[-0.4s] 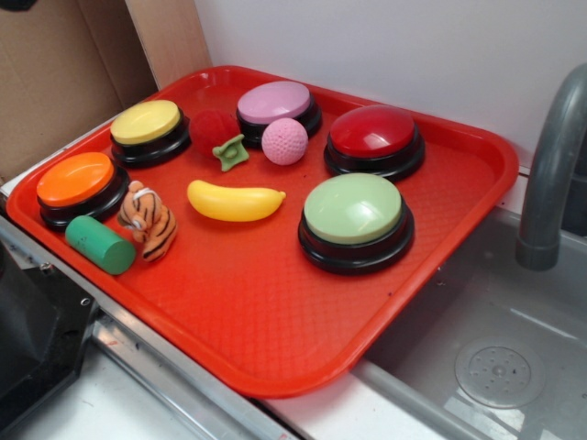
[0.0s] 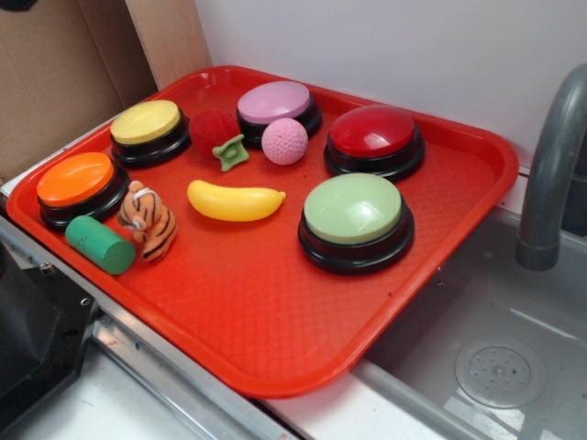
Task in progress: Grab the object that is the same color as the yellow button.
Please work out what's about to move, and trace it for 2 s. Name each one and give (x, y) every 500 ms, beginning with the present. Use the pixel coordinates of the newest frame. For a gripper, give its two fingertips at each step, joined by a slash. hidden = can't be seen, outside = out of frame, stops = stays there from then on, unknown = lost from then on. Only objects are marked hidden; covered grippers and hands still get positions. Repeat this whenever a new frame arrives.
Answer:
robot's right gripper: outside/(20, 19) (81, 38)/(108, 73) (187, 110)/(192, 157) (227, 173)/(225, 219) (249, 211)/(242, 255)

